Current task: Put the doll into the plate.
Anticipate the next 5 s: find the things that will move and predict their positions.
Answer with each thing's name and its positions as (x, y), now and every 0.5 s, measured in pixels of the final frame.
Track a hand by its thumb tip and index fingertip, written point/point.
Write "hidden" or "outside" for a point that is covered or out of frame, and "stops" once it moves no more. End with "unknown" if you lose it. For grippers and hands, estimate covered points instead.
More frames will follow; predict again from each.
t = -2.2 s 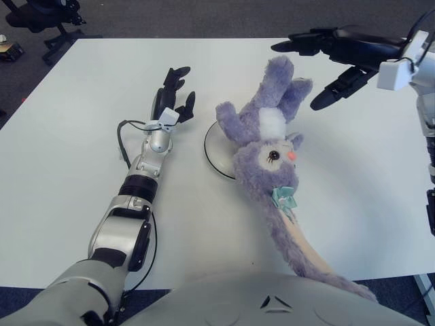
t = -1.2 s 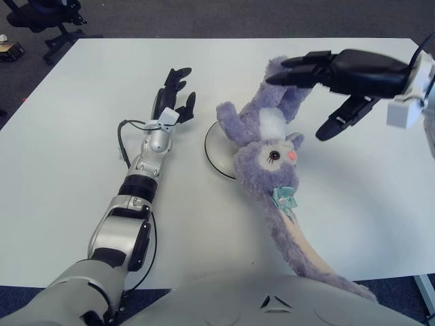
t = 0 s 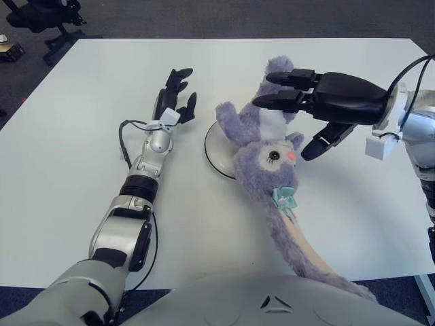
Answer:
purple plush rabbit doll: (273, 158) (273, 158) (273, 157) (275, 157) (275, 156) (275, 156) (277, 159) (281, 164) (285, 165) (286, 160) (282, 151)
right robot hand: (302, 158)/(252, 102) (298, 162)/(248, 111) (294, 161)/(247, 115) (292, 158)/(246, 116) (291, 156)/(247, 116) (289, 154)/(246, 115) (286, 149)/(252, 122) (288, 147)/(261, 129) (291, 146)/(265, 130) (291, 139)/(264, 123) (286, 130)/(257, 114)

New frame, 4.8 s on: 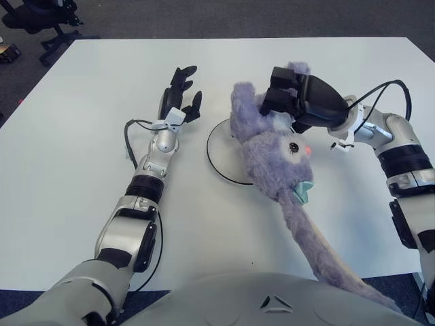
purple plush rabbit doll: (285, 153) (277, 148) (270, 143) (266, 143) (266, 147) (265, 152) (265, 156) (266, 157) (268, 158) stops
right robot hand: (289, 132)/(260, 115) (283, 127)/(253, 111) (276, 121)/(246, 106) (274, 122)/(241, 108) (275, 129)/(239, 111) (276, 136)/(236, 114) (277, 144)/(234, 116) (282, 147)/(231, 108) (289, 146)/(230, 96) (301, 129)/(244, 68) (305, 102)/(266, 29)

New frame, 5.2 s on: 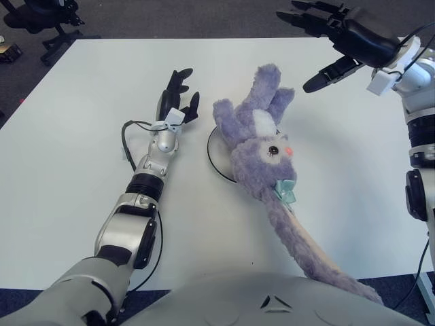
left robot hand: (198, 92)/(193, 69) (195, 91)/(190, 69) (191, 90)/(187, 68) (181, 85)/(182, 73) (172, 82)/(174, 77) (168, 84)/(170, 81) (165, 90)/(167, 86) (164, 94)/(166, 89) (167, 95)/(169, 90) (170, 96)/(172, 91) (172, 96)/(173, 92)
right robot hand: (304, 90)/(276, 14) (309, 76)/(298, 24) (313, 62)/(319, 35) (303, 62)/(311, 50) (297, 77)/(310, 66) (294, 93)/(307, 79) (297, 106)/(307, 87) (299, 116)/(307, 94) (300, 120)/(307, 97) (301, 124)/(308, 101) (301, 126)/(309, 103)

